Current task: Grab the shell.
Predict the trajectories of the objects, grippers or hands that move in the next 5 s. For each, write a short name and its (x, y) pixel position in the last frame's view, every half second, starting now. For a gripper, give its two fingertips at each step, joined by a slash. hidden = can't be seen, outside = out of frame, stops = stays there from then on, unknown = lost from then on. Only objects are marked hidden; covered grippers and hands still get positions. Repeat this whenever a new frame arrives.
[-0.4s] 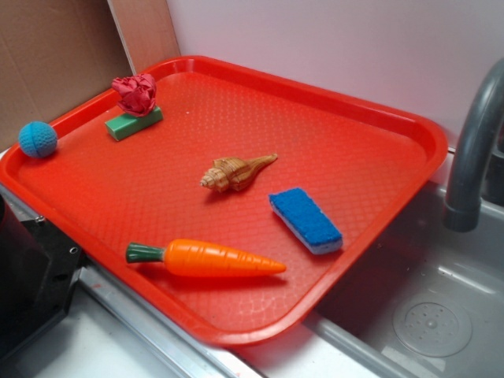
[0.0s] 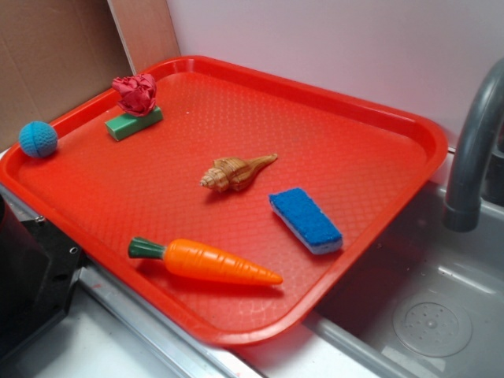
tan spiral seashell: (235, 172) (235, 172) (235, 172) (235, 172) (235, 172) (235, 172) (235, 172) (238, 170) (211, 150) (123, 123) (105, 106)
orange toy carrot: (206, 261) (201, 269) (196, 276) (191, 284) (126, 290) hidden hidden hidden (132, 376) (118, 376) (130, 376)
robot's right gripper: outside (177, 82)/(229, 98) (192, 187)/(229, 220) (195, 218)/(227, 253) (152, 207)/(182, 243) (130, 190)/(163, 225) (148, 169)/(183, 197) (206, 180)/(239, 208) (219, 179)/(244, 199) (103, 134)/(128, 149) (89, 123)/(119, 136)

